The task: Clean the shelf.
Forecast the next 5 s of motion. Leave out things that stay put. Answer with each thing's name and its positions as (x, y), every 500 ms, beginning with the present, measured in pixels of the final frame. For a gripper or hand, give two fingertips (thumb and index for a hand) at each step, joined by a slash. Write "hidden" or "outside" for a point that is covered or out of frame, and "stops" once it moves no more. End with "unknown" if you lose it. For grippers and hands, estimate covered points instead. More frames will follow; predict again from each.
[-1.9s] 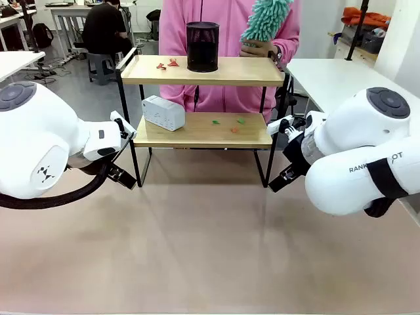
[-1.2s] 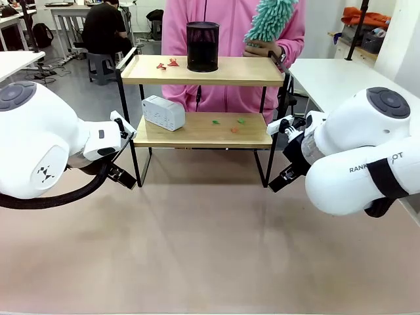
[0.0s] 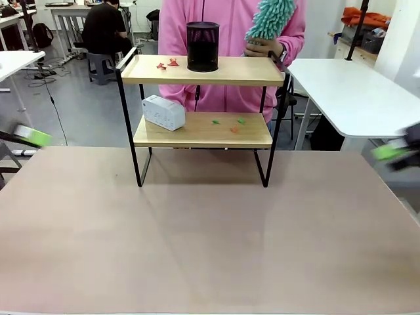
turquoise microfiber duster: (274, 13) (277, 14) (302, 40) (328, 67) (343, 83) (343, 85) (343, 86) (343, 87) stops
hand on the right: (261, 35)/(248, 39) (265, 35)/(252, 41) (277, 48)/(267, 59) (290, 61)/(282, 77) (297, 69)/(291, 88) (298, 70)/(290, 89) (298, 71)/(290, 90) stops
robot's left gripper: (42, 144)/(40, 145) outside outside outside stops
robot's right gripper: (397, 171)/(385, 156) outside outside outside outside (413, 125)/(416, 79) (398, 128)/(399, 84) (369, 119)/(372, 79) (360, 116)/(365, 76) (355, 103)/(356, 90) (354, 98)/(354, 96)

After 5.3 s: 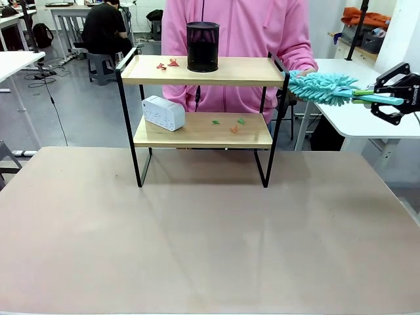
turquoise microfiber duster: (341, 91) (337, 96) (369, 115) (402, 135) (400, 140) (401, 140) (400, 127) (396, 95) (391, 63) (372, 44) (331, 47)
black mesh pen holder: (203, 47) (203, 47) (203, 47) (203, 47) (203, 47) (206, 38) (208, 32) (209, 30) (209, 28) (212, 25) (218, 20)
hand on the left: outside outside outside outside outside outside (224, 27)/(195, 10) (220, 21)/(199, 10) (216, 15)/(203, 11) (216, 10)/(208, 10) (222, 7)/(216, 6)
hand on the right: (296, 75)/(290, 94) (291, 106)/(283, 114) outside outside outside outside (276, 142)/(278, 153) outside outside outside outside
robot's right gripper: (353, 101)/(353, 95) (353, 103)/(353, 97) outside outside outside outside outside outside outside (397, 50)/(393, 49) (362, 53)/(358, 53)

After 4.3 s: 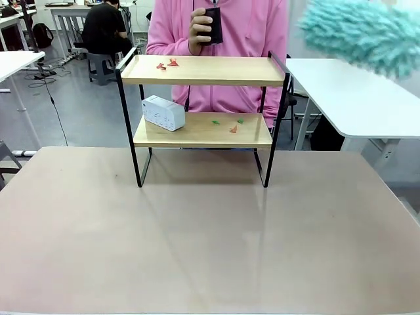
turquoise microfiber duster: (388, 43) (347, 46) (306, 48) (269, 50) (247, 53) (224, 55) (209, 56) (213, 73) (226, 61) (338, 5) (410, 98)
black mesh pen holder: (209, 26) (215, 22) (222, 18) (227, 14) (230, 13) (233, 12) (236, 14) (240, 17) stops
small red paper scrap: (160, 66) (160, 66) (160, 66) (160, 66) (160, 66) (160, 66) (150, 72) (143, 210) (129, 222) stops
red paper scrap: (173, 63) (173, 63) (173, 63) (173, 63) (173, 63) (173, 63) (156, 70) (156, 194) stops
small orange paper scrap: (163, 68) (163, 68) (163, 68) (163, 68) (163, 68) (163, 68) (154, 73) (149, 211) (161, 208) (163, 211) (163, 211)
hand on the left: (214, 12)/(205, 11) (220, 9)/(213, 7) (226, 5)/(220, 4) (232, 3)/(227, 1) (236, 2)/(232, 3) (241, 2)/(238, 5) (243, 3)/(235, 0) (247, 4)/(238, 2) stops
robot's right gripper: outside (355, 52)/(350, 52) (343, 69)/(338, 70) (289, 77)/(285, 77) (267, 78)/(263, 78) (246, 76)/(242, 77) (247, 69)/(245, 70) (277, 85)/(277, 85) (292, 77)/(292, 76) (405, 35)/(407, 30) outside

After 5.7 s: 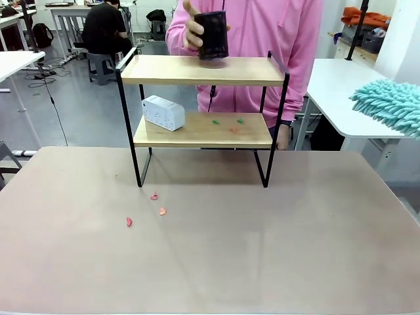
turquoise microfiber duster: (408, 113) (408, 113) (407, 114) (407, 114) (407, 114) (375, 136) (344, 158) (319, 165) (306, 148) (293, 131) (281, 126)
black mesh pen holder: (212, 35) (209, 43) (207, 47) stops
white rectangular box: (163, 113) (163, 113) (163, 113) hidden (217, 9) (217, 9) (218, 8) (222, 8) (231, 7) (240, 6) (245, 5)
hand on the left: (230, 27)/(195, 12) (205, 62)/(172, 52) (176, 102)/(144, 98) (175, 92)/(165, 81) (202, 12)/(226, 4) (204, 10)/(227, 3) (205, 9)/(227, 2) (210, 7)/(232, 2) (220, 4)/(242, 2) (231, 1)/(252, 1) (236, 0)/(257, 1)
robot's right gripper: outside outside outside outside outside outside (413, 221)/(414, 220) (395, 210)/(395, 209) (349, 183)/(347, 182) (319, 150)/(316, 150) (294, 155)/(290, 154)

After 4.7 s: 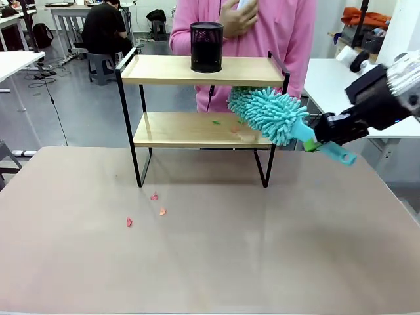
turquoise microfiber duster: (287, 124) (276, 127) (268, 130) (264, 137) (261, 156) (257, 174) (278, 177) (382, 121) (414, 90) (415, 114) (415, 109)
white rectangular box: (244, 5) (246, 5) (247, 5) (247, 5) (246, 5) (245, 5) (245, 5) (245, 5) (244, 5) (239, 14) (214, 57)
green paper scrap: (216, 122) (216, 122) (216, 122) (212, 127) (190, 154) (169, 180) (152, 201) stops
green paper scrap: (241, 121) hidden hidden hidden hidden hidden (171, 207) stops
orange paper scrap: (234, 129) (231, 128) (228, 128) (228, 127) hidden hidden hidden (180, 199) stops
hand on the left: (235, 0)/(256, 1) (237, 0)/(258, 1) (239, 0)/(259, 1) (239, 0)/(259, 1) (238, 0)/(258, 1) (237, 0)/(258, 1) (237, 0)/(258, 1) (237, 0)/(258, 1) (236, 0)/(257, 1) (232, 8)/(249, 11) (213, 49)/(214, 56)
robot's right gripper: (309, 149)/(306, 149) (289, 151)/(285, 151) (284, 157)/(280, 157) (275, 162)/(271, 161) (265, 182)/(262, 181) (288, 210)/(287, 209) (317, 209)/(317, 208) outside outside outside outside

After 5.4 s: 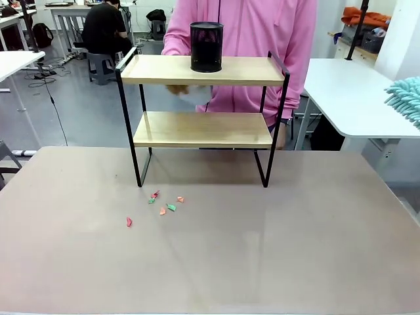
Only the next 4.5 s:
turquoise microfiber duster: (415, 105) (415, 105) (390, 133) (372, 149) (345, 175) (304, 193) (282, 191) (278, 189) stops
white rectangular box: (195, 91) (165, 114) stops
hand on the left: (197, 82)/(186, 91) (175, 105)/(154, 112) (189, 108)/(177, 110) outside outside outside outside outside outside outside
robot's left gripper: outside outside outside outside/(20, 156) (11, 155)/(55, 162) (87, 148)/(117, 160) (153, 174)/(169, 184) (171, 205)/(189, 214) (182, 223)/(188, 225) (183, 227)/(184, 227)
robot's right gripper: outside outside outside outside outside (403, 197)/(408, 194) (373, 182)/(377, 179) (366, 180)/(370, 177) stops

